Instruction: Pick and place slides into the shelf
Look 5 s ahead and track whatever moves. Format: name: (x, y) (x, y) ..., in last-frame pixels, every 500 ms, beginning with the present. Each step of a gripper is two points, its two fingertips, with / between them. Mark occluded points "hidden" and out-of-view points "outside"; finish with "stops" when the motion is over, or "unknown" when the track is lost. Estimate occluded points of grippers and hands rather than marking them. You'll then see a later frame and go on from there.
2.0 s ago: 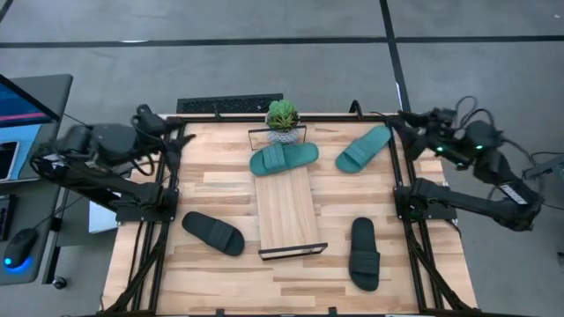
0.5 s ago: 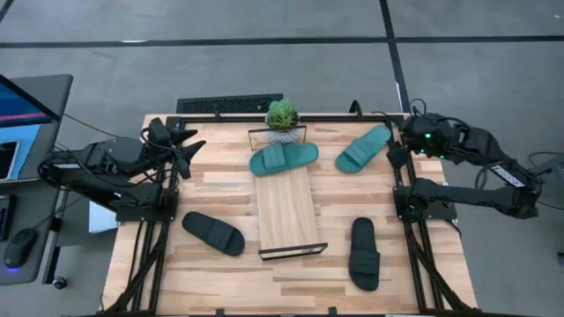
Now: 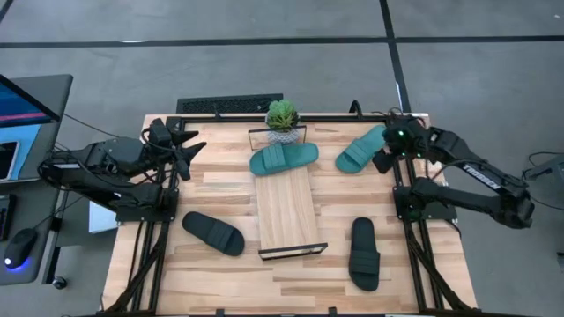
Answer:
teal slide sandal: (363, 149) (363, 149) (363, 149) (363, 149) (363, 149) (364, 148) (372, 138) (370, 136) (362, 139) (351, 147) (329, 164)
robot's right gripper: (375, 154)/(384, 145) (371, 156)/(381, 148) (366, 154)/(375, 147) (366, 155)/(374, 147) (363, 158)/(369, 152) (366, 153)/(366, 153) (368, 143)/(368, 143) (361, 138)/(361, 138) (363, 139)/(363, 139) (352, 142)/(352, 142) (313, 169)/(313, 169)

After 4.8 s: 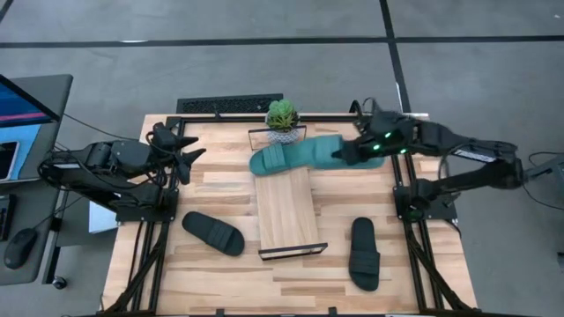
teal slide sandal: (344, 152) (308, 181) (292, 190) (285, 190) (285, 187) (286, 184) (286, 185) (281, 185) stops
robot's right gripper: (332, 156)/(332, 156) (296, 186)/(296, 186) (284, 195)/(284, 195) (276, 194)/(276, 194) (278, 189)/(278, 189) (280, 188)/(280, 188) (280, 188)/(280, 188) (275, 191)/(275, 191) (277, 186)/(277, 186) (274, 187)/(278, 186) (275, 190)/(282, 188)

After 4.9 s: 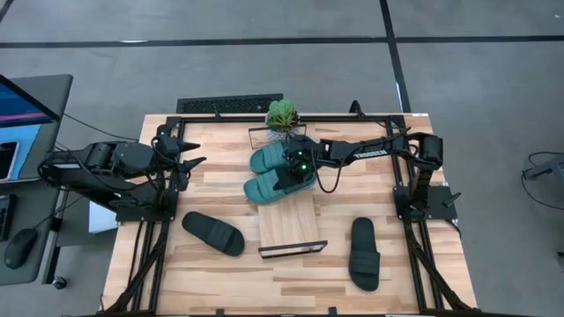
robot's left gripper: (202, 146)/(206, 158) (202, 147)/(206, 158) (193, 144)/(197, 155) (206, 173)/(203, 186) (229, 188)/(226, 195) (224, 197)/(224, 197) (226, 208)/(226, 208) (237, 207)/(237, 207) (245, 209)/(245, 209) (248, 204)/(248, 204) (247, 194)/(247, 194)
robot's right gripper: (274, 189)/(281, 187) (284, 182)/(291, 179) (318, 135)/(321, 124) (365, 140)/(366, 119) (376, 129)/(379, 109) stops

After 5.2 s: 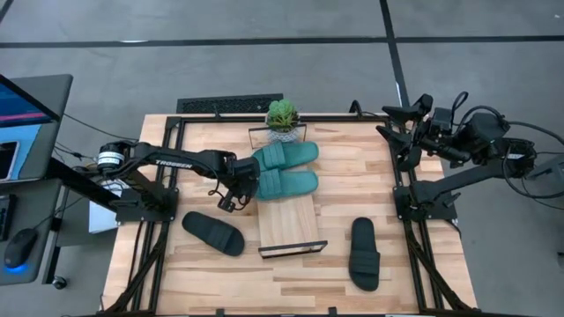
robot's left gripper: (247, 194)/(247, 194) (253, 185)/(253, 185) (248, 186)/(248, 186) (243, 177)/(243, 177) (217, 176)/(217, 176) (205, 200)/(205, 200) (197, 213)/(196, 216) (194, 215)/(195, 218) (202, 228)/(203, 230) (209, 228)/(211, 230) (213, 229)/(216, 232)
robot's right gripper: (375, 127)/(381, 109) (372, 131)/(378, 114) (371, 132)/(376, 115) (366, 150)/(373, 136) (361, 162)/(369, 151) (359, 175)/(368, 166) (358, 178)/(367, 170) (355, 185)/(364, 176) (356, 190)/(365, 181) stops

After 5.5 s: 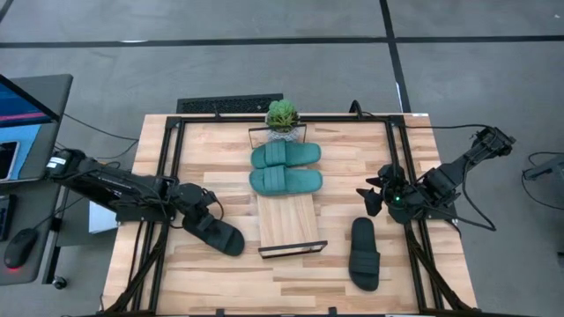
black slide sandal: (213, 233) (217, 235) (224, 232) (216, 208) (225, 187) (267, 180) (292, 201) (291, 204) (295, 208) (298, 212) (296, 213)
robot's left gripper: (218, 231)/(221, 234) (225, 239)/(225, 239) (233, 234)/(233, 234) (212, 212)/(212, 212) (229, 183)/(229, 183) (280, 179)/(280, 179) (305, 203)/(305, 203) (303, 204)/(303, 204) (308, 211)/(308, 211) stops
robot's right gripper: (357, 190)/(366, 181) (357, 190)/(366, 181) (359, 192)/(368, 182) (359, 192)/(368, 183) (359, 192)/(368, 183) (365, 196)/(373, 185) (371, 198)/(378, 185) (372, 201)/(378, 188) (372, 201)/(378, 188) (374, 203)/(380, 190) (375, 205)/(381, 191)

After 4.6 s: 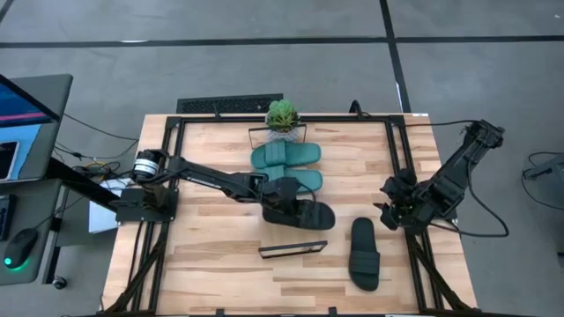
robot's left gripper: (310, 215)/(310, 215) (307, 213)/(307, 213) (302, 213)/(302, 213) (300, 208)/(301, 208) (296, 206)/(302, 207) (292, 208)/(302, 211) (279, 203)/(289, 207) (257, 197)/(265, 205) (265, 196)/(265, 197) (262, 180)/(262, 180) (231, 174)/(231, 174)
robot's right gripper: (374, 204)/(380, 191) (375, 204)/(381, 191) (375, 204)/(381, 191) (375, 204)/(381, 191) (376, 204)/(382, 190) (376, 204)/(382, 190) (376, 204)/(382, 190) (376, 203)/(382, 190) (377, 202)/(383, 189) (374, 201)/(381, 189) (361, 193)/(370, 184)

